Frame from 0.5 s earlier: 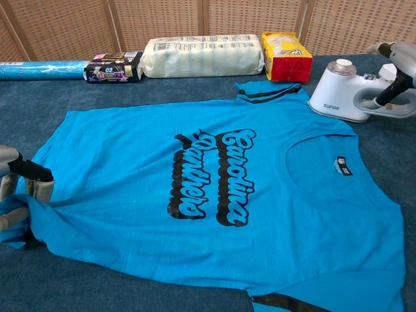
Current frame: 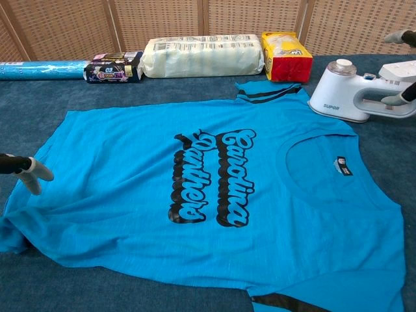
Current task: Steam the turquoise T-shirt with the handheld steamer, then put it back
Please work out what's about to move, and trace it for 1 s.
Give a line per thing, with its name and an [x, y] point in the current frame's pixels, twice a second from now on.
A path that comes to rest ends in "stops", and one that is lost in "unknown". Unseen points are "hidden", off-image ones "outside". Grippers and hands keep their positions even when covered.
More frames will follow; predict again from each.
robot's left hand: [19, 221] outside outside
robot's right hand: [391, 71] outside outside

